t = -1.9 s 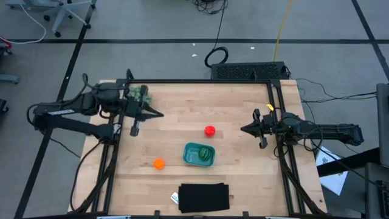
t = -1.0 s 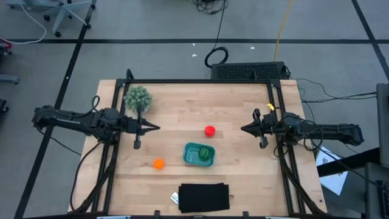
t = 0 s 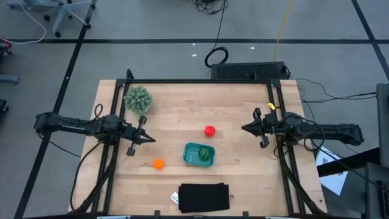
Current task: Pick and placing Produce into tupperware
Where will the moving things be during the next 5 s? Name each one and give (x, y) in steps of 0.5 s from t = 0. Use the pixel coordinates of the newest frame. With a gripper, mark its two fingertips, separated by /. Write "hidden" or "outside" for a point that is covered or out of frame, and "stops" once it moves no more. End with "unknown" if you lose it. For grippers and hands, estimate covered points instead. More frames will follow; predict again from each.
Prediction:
robot's left gripper: (156, 142)/(156, 142) (157, 138)/(157, 138) (157, 136)/(157, 137) stops
robot's right gripper: (241, 128)/(241, 128) (241, 120)/(241, 120) (234, 110)/(234, 110) (219, 101)/(219, 101) (209, 97)/(209, 97) (210, 98)/(210, 98) (210, 105)/(210, 105) (212, 107)/(212, 107) (214, 109)/(214, 108) (210, 113)/(211, 104) (206, 126)/(207, 114)

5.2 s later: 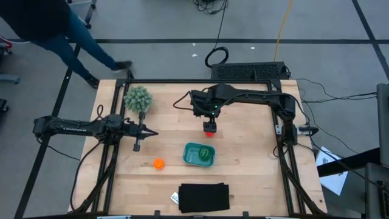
red toy tomato: (210, 131) (210, 131) hidden (210, 131) (209, 130) (209, 129) (209, 128) (208, 124) (207, 118) (204, 116) (198, 128)
robot's right gripper: (206, 127)/(207, 115) (208, 131)/(210, 120) (207, 132)/(209, 121) (207, 133)/(210, 122) (208, 134)/(210, 124) (207, 133)/(209, 124) (207, 133)/(209, 124) (207, 126)/(209, 117) (206, 121)/(208, 112) (205, 121)/(206, 111) (199, 132)/(199, 122)

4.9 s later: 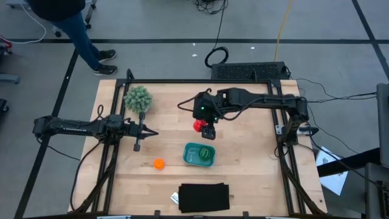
red toy tomato: (199, 126) (195, 134) (193, 140) (194, 144) (194, 146) (193, 150) hidden hidden hidden hidden hidden
robot's right gripper: (200, 130)/(201, 120) (196, 138)/(196, 127) (194, 146)/(193, 135) (195, 148)/(194, 138) (193, 151)/(191, 141) (195, 156)/(191, 146) (197, 159)/(190, 151) (194, 156)/(188, 148) stops

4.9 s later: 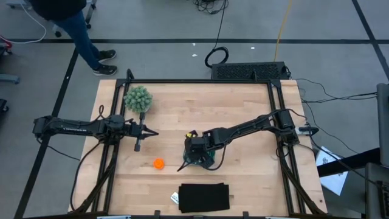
robot's right gripper: (193, 157)/(188, 148) (194, 157)/(189, 148) (194, 157)/(189, 148) (194, 156)/(190, 147) (195, 157)/(190, 146) (195, 156)/(190, 145) (194, 153)/(189, 141) (190, 150)/(188, 146) (194, 145)/(194, 145) (199, 134)/(199, 134) (211, 115)/(211, 115)

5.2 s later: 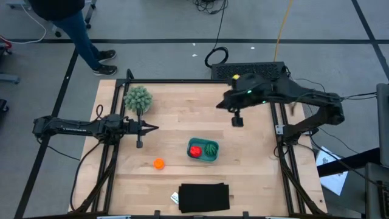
robot's left gripper: (159, 128)/(159, 128) (159, 129)/(159, 129) (159, 131)/(159, 131) (159, 131)/(159, 131) (159, 131)/(159, 131) (159, 131)/(159, 131) (159, 131)/(159, 131) (158, 131)/(158, 131) (161, 138)/(161, 138) (158, 138)/(158, 139) (155, 145)/(155, 145)
robot's right gripper: (218, 106)/(218, 106) (235, 102)/(235, 102) (247, 112)/(247, 112) (247, 115)/(247, 115) (246, 116)/(246, 116) (247, 114)/(247, 114) (244, 120)/(244, 120) stops

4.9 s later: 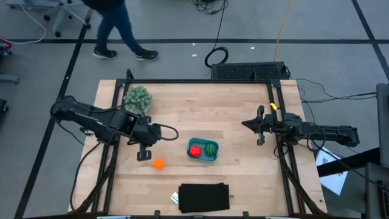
robot's left gripper: (155, 143)/(155, 143) (155, 149)/(154, 150) (160, 145)/(156, 156) (164, 148)/(159, 164) (165, 154)/(160, 169) (165, 159)/(160, 173) (163, 158)/(158, 172) stops

